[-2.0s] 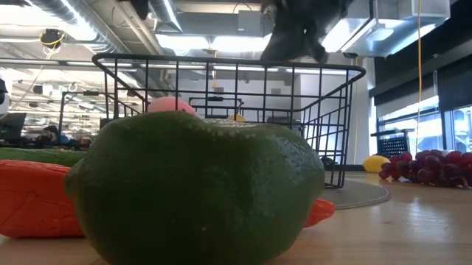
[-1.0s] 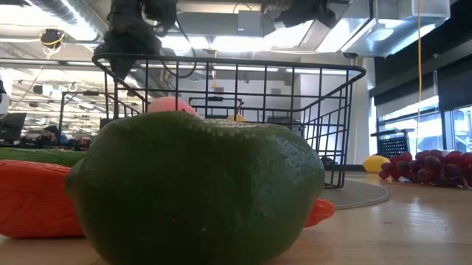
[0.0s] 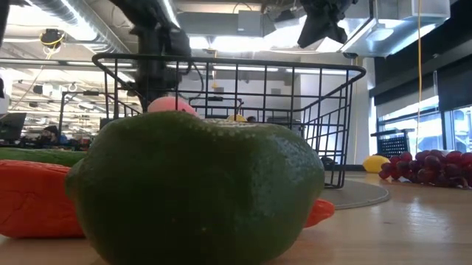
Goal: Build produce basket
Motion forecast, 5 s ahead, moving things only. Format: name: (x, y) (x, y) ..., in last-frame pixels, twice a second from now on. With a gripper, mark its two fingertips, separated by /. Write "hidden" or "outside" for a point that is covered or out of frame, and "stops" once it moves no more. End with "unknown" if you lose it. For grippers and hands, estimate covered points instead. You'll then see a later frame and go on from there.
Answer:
green grape bunch: hidden hidden hidden hidden hidden hidden hidden hidden hidden (170, 90) (197, 49)
robot's left gripper: (151, 118)/(154, 117) (151, 143)/(154, 143) (142, 140)/(144, 140) (144, 141)/(147, 141) (144, 145)/(147, 145) (141, 145)/(144, 145) (138, 148)/(138, 148) (139, 145)/(139, 145) (145, 118)/(145, 118) (167, 69)/(167, 69) (193, 24)/(193, 24)

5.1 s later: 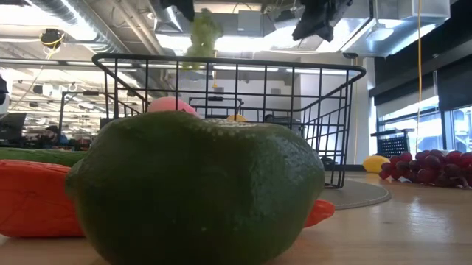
green grape bunch: (202, 40) (233, 32) (277, 45) (289, 92) (286, 110) (283, 129) (284, 134) stops
robot's left gripper: (196, 20)/(196, 20) (222, 8)/(222, 8) (267, 19)/(267, 19) (279, 66)/(279, 66) (277, 96)/(277, 96) (270, 101)/(270, 101) (267, 113)/(267, 113) (267, 113)/(267, 113) (264, 114)/(266, 113) (251, 81)/(253, 79) (227, 24)/(230, 20)
robot's right gripper: (292, 35)/(293, 38) (301, 9)/(300, 14) outside outside outside outside outside outside outside outside (401, 26)/(401, 30)

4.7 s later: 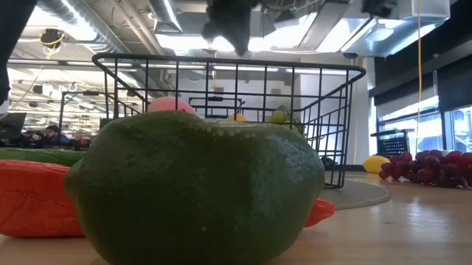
red grape bunch: (432, 169) (432, 169) (432, 169) (432, 169) (432, 169) (432, 169) (432, 169) (432, 169) (433, 169) (421, 117) (390, 55)
robot's left gripper: (245, 53)/(248, 50) (220, 14)/(222, 10) (206, 16)/(207, 12) stops
robot's right gripper: (364, 6)/(363, 11) (409, 44)/(411, 48) (434, 80)/(440, 83) (430, 127)/(436, 129) (429, 144)/(434, 146) (427, 144)/(430, 145) (422, 143)/(433, 146) (424, 160)/(436, 164) (427, 162)/(428, 163) (417, 100)/(417, 100) (372, 29)/(372, 29)

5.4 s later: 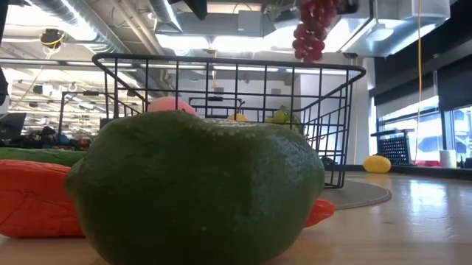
red grape bunch: (314, 18) (302, 50) (300, 82) (303, 103) (312, 110) (314, 115) (306, 128) (298, 135) stops
robot's left gripper: (206, 18)/(207, 15) (200, 21)/(201, 18) (191, 24)/(192, 22) (191, 25)/(192, 22) (191, 25)/(192, 22) (191, 25)/(192, 22) (191, 25)/(192, 22) (183, 27)/(184, 25) (155, 25)/(157, 22) (92, 34)/(97, 31) (52, 75)/(55, 74)
robot's right gripper: outside (292, 22)/(292, 22) (289, 52)/(289, 52) (290, 72)/(290, 72) (303, 82)/(303, 82) (307, 87)/(308, 91) (298, 71)/(302, 82) (298, 57)/(300, 65) (286, 5)/(285, 14) outside/(291, 1) (294, 1)/(291, 8)

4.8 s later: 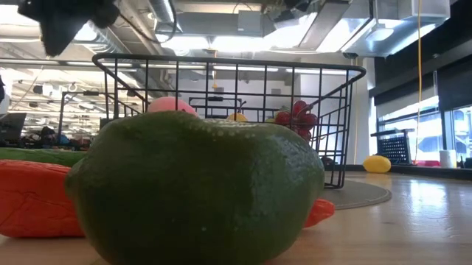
robot's left gripper: (55, 56)/(59, 55) (62, 91)/(65, 89) (78, 96)/(82, 94) (83, 88)/(86, 84) (91, 84)/(94, 80) (82, 84)/(86, 77) (56, 109)/(60, 97) (51, 149)/(57, 142) (61, 163)/(68, 154) (62, 177)/(69, 167) (61, 178)/(68, 172)
robot's right gripper: outside/(289, 7) (295, 2)/(292, 9) (293, 38)/(294, 43) (292, 38)/(292, 42) (291, 38)/(292, 42) (288, 37)/(288, 42) (280, 35)/(281, 39) (278, 34)/(278, 38) (278, 34)/(278, 38) (273, 31)/(273, 35) outside

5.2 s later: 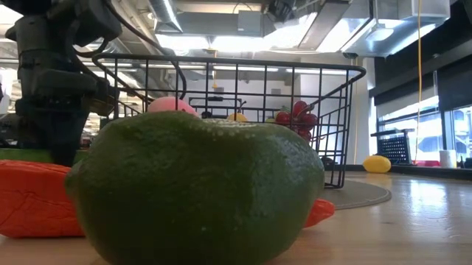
green cucumber: (52, 162) (38, 107) (46, 31) (87, 3) (125, 19) (141, 57) (156, 84) (163, 91) (164, 93) stops
robot's left gripper: (61, 176)/(66, 172) (46, 126)/(48, 120) outside outside (101, 8)/outside (128, 48)/(133, 32) (140, 93)/(145, 81) (148, 98)/(153, 87) (150, 106)/(155, 91) (156, 110)/(159, 96) (155, 111)/(159, 98)

